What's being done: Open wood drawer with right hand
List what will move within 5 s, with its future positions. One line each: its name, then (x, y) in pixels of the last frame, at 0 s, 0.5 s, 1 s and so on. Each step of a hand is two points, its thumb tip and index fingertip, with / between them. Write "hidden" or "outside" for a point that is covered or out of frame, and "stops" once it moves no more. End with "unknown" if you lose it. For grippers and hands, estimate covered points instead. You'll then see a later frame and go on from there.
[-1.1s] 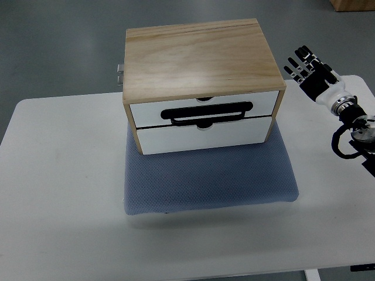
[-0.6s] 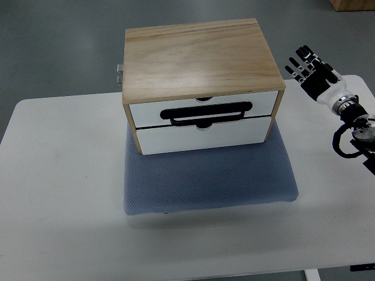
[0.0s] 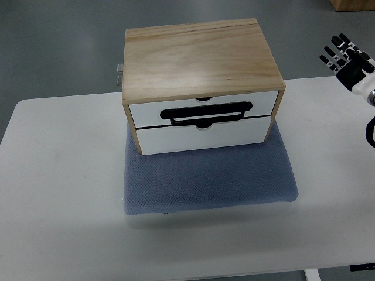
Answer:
white-fronted wooden drawer with black handle: (204, 109) (204, 109) (204, 109) (204, 109) (204, 109) (204, 109) (204, 109) (204, 109) (204, 110) (205, 115) (206, 119)
black and white robot hand: (335, 39)/(341, 35) (362, 39)/(365, 17) (360, 63)/(327, 6) (290, 86)/(257, 25) (250, 135)/(204, 85) (230, 137)/(187, 92) (227, 143)/(185, 101) (228, 149)/(188, 110) (230, 153)/(190, 114) (233, 162)/(192, 124) (235, 173)/(190, 136)

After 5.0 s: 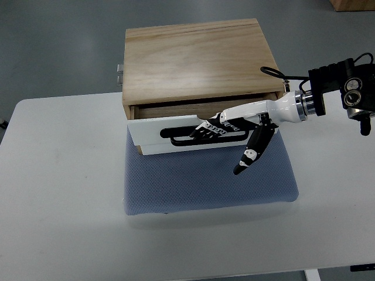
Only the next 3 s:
black and white robot hand: (235, 173)/(190, 136) (241, 183)/(193, 145) (248, 181)/(199, 142) (253, 180)/(202, 140) outside outside (336, 50)/(330, 27)

